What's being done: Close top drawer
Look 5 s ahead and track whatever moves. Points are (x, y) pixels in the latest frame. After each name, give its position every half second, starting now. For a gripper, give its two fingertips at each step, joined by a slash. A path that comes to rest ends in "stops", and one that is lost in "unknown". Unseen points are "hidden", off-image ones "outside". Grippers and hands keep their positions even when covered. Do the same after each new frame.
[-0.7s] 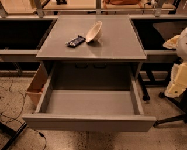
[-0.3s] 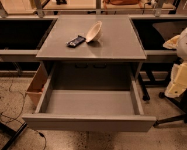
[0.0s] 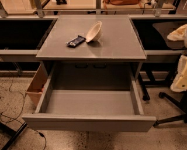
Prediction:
grey top drawer: (90, 98) (90, 98) (90, 98) (90, 98) (90, 98) (90, 98) (90, 97) (90, 94) (91, 90) (91, 83) (91, 79)
robot gripper with yellow fingers: (168, 37)/(172, 88) (165, 56)/(167, 89) (154, 84)/(155, 99) (142, 110)/(143, 113) (138, 123)/(138, 126) (131, 128)/(132, 131) (127, 127)/(128, 131) (125, 121)/(125, 125) (123, 110)/(122, 116) (121, 91)/(118, 118) (115, 83)/(112, 110)

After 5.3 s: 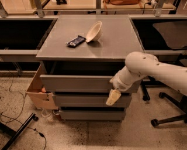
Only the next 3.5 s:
robot gripper with yellow fingers: (110, 81)/(108, 104) (109, 85)/(108, 96) (108, 84)/(108, 89) (108, 80)/(107, 93) (109, 77)/(107, 97) (113, 77)/(111, 98) (117, 79)/(115, 101) (119, 80)/(118, 103)

